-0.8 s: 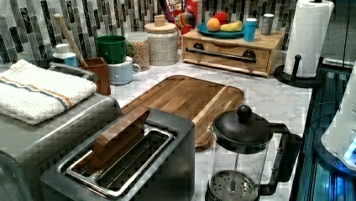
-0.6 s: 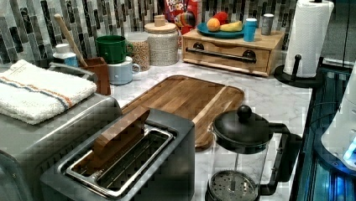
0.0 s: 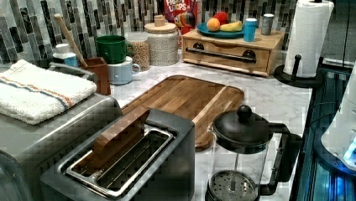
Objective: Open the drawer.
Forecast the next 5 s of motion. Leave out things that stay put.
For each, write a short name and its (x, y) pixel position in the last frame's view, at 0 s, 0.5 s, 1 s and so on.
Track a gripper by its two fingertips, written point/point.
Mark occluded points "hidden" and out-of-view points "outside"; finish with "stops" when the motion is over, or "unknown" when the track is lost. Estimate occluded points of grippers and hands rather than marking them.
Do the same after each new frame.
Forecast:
robot gripper: outside (189, 17)/(203, 9) (189, 30)/(202, 22) (192, 34)/(204, 25) (203, 39)/(213, 29) (204, 46)/(213, 35) (202, 54)/(210, 43) (201, 60)/(210, 49) (201, 64)/(210, 53) (202, 66)/(212, 55) (202, 66)/(213, 56)

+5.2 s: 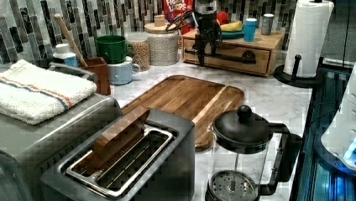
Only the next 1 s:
wooden drawer with black handle: (225, 57) (222, 59) (217, 64)
robot gripper: (202, 67)/(214, 56) (195, 72)/(206, 62) (184, 80)/(197, 69)

